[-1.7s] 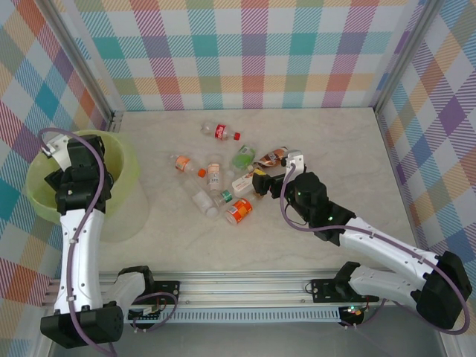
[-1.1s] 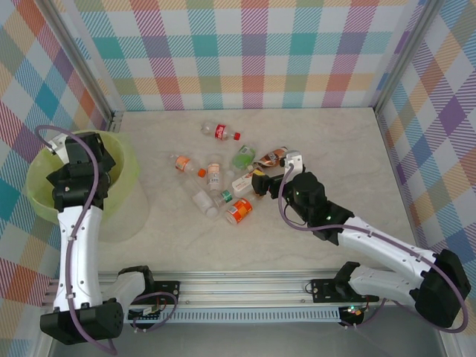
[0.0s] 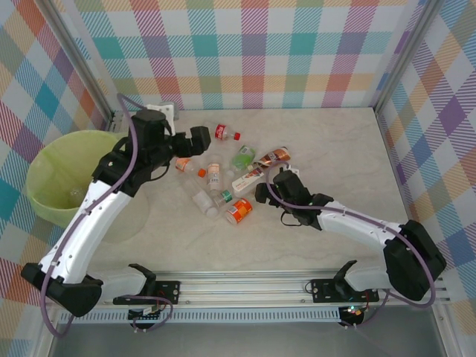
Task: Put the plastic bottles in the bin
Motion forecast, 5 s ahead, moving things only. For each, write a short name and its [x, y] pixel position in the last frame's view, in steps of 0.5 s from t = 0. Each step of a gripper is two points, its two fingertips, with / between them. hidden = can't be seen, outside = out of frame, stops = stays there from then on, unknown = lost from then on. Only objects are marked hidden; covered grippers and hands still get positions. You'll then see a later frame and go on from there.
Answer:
orange-label bottle with gold cap: [242, 208] [246, 211] [250, 214] [254, 217] [263, 220] [259, 200] [257, 186] [255, 180] [241, 172] [210, 143] [147, 123]
robot's left gripper: [175, 135]/[204, 132] [186, 150]/[214, 148] [188, 158]/[214, 154] [195, 161]/[219, 156] [202, 169]/[225, 164] [225, 180]/[243, 176] [247, 191]/[262, 196] [255, 190]/[263, 193] [239, 185]/[250, 188] [209, 154]/[223, 156] [144, 132]/[163, 133]
robot's right gripper: [261, 190]/[285, 193] [249, 197]/[268, 204] [246, 198]/[261, 205] [251, 199]/[262, 205] [260, 200]/[271, 205] [256, 179]/[266, 183] [260, 160]/[267, 165] [256, 159]/[262, 164] [261, 160]/[276, 168] [271, 163]/[294, 168] [271, 163]/[294, 168]

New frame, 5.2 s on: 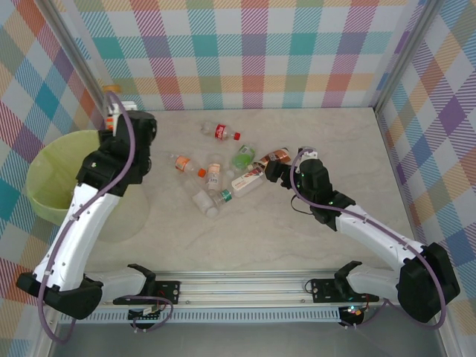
orange-label bottle with gold cap: [116, 119] [56, 147] hidden hidden hidden [91, 193] [91, 193] [91, 193] [91, 193] [91, 193] hidden
clear bottle with white label: [199, 196] [199, 196] [199, 196] [199, 196] [199, 196] [199, 196] [199, 196] [197, 196] [195, 192] [187, 165] [156, 140]
robot's left gripper: [109, 133]/[129, 132] [56, 167]/[75, 160] [55, 184]/[86, 168] [75, 178]/[106, 161] [136, 146]/[168, 138] [179, 166]/[207, 159] [184, 193]/[208, 182] [183, 200]/[198, 189] [191, 193]/[201, 188] [194, 161]/[205, 158] [163, 134]/[177, 133]

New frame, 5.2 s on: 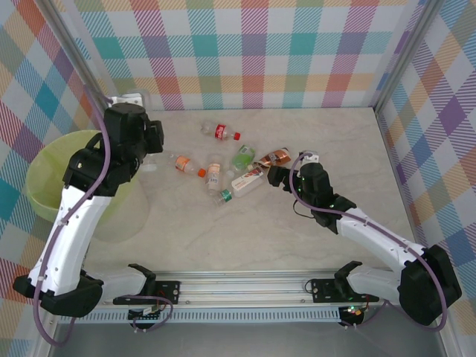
clear bottle with white label: [144, 129] [93, 130] [67, 146] hidden hidden hidden [80, 196] stops
small bottle with orange cap: [186, 164] [186, 164] [186, 164] [186, 164] [186, 164] [186, 164] [186, 164] [186, 164] hidden hidden [181, 134]
robot's left gripper: [137, 127]/[153, 126] [77, 131]/[95, 127] [55, 166]/[76, 155] [62, 169]/[94, 151] [93, 153]/[124, 137] [161, 138]/[193, 134] [185, 159]/[211, 150] [179, 176]/[198, 159] [178, 178]/[192, 166] [180, 178]/[188, 173] [189, 161]/[197, 157]
robot's right gripper: [274, 168]/[297, 172] [276, 166]/[300, 170] [276, 167]/[300, 171] [274, 166]/[298, 171] [275, 161]/[300, 165] [264, 161]/[289, 163] [262, 161]/[286, 164] [269, 162]/[293, 166] [276, 167]/[301, 171] stops

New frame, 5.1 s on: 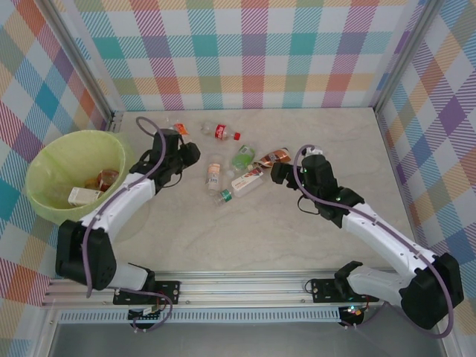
small bottle with orange cap: [181, 134] [138, 107] [86, 124] hidden hidden hidden [106, 180] stops
white-label tea bottle with green neck: [243, 184] [243, 184] [243, 184] [243, 184] [243, 184] [243, 187] [245, 192] [245, 189] [245, 185] [232, 174] [173, 135]
robot's left gripper: [188, 155]/[195, 151] [160, 126]/[170, 123] [90, 150]/[101, 144] [85, 174]/[105, 159] [100, 168]/[127, 148] [154, 148]/[184, 142] [216, 175]/[239, 181] [235, 180]/[253, 198] [244, 178]/[253, 189] [236, 176]/[247, 186] [168, 134]/[188, 138]
robot's right gripper: [277, 166]/[303, 170] [271, 165]/[296, 170] [256, 156]/[278, 167] [252, 163]/[272, 176] [249, 168]/[269, 179] [251, 171]/[265, 180] [256, 174]/[269, 182] [251, 163]/[265, 169] [253, 163]/[268, 170] [252, 155]/[272, 166] [264, 147]/[283, 163]

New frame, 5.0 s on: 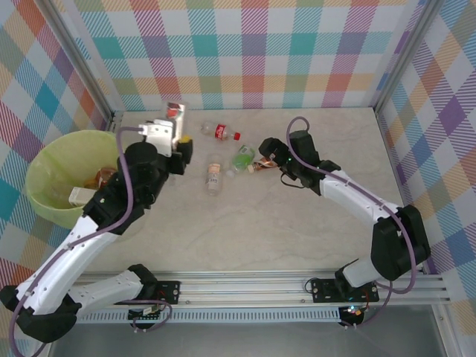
white-label tea bottle with green neck: [173, 135] [141, 151] [109, 168] hidden hidden [90, 176] stops
brown coffee bottle: [269, 162] [269, 162] [269, 162] [270, 162] [270, 161] [272, 164] [266, 153] [259, 151] [253, 152] [248, 151] [202, 128]
robot's left gripper: [166, 133]/[186, 137] [77, 133]/[98, 124] [78, 153]/[99, 135] [95, 157]/[120, 138] [131, 160]/[149, 149] [165, 159]/[179, 150] [215, 159]/[236, 159] [246, 157]/[263, 164] [253, 160]/[262, 164] [255, 163]/[264, 168] [201, 135]/[213, 136]
robot's right gripper: [264, 148]/[283, 163] [262, 151]/[280, 167] [263, 152]/[282, 168] [277, 143]/[296, 160] [272, 146]/[288, 160] [277, 152]/[284, 160] [274, 136]/[282, 142] [255, 134]/[263, 138] [253, 134]/[264, 140] [262, 139]/[280, 147] [280, 144]/[301, 154]

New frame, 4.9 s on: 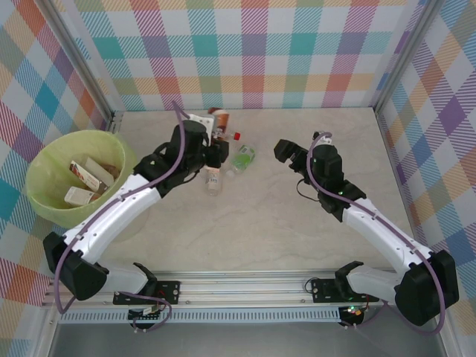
brown coffee bottle: [217, 132] [141, 111] [62, 125] hidden hidden [59, 173] stops
clear bottle with peach label: [213, 175] [213, 175] [213, 175] [213, 175] [213, 175] [213, 175] [213, 175] [213, 175] [213, 175] [211, 168] [209, 153]
robot's left gripper: [214, 144]/[225, 146] [141, 122]/[155, 120] [65, 141]/[79, 133] [45, 189]/[67, 168] [55, 182]/[81, 155] [143, 148]/[174, 139] [193, 163]/[218, 158] [204, 177]/[224, 176] [208, 176]/[221, 175] [205, 175]/[218, 175] [201, 150]/[214, 148]
robot's right gripper: [280, 143]/[300, 153] [280, 146]/[302, 155] [277, 148]/[299, 156] [273, 146]/[294, 153] [270, 145]/[292, 152] [271, 146]/[293, 155] [276, 146]/[298, 156] [277, 149]/[299, 159] [279, 149]/[300, 160] [276, 150]/[298, 161] [269, 147]/[289, 156]

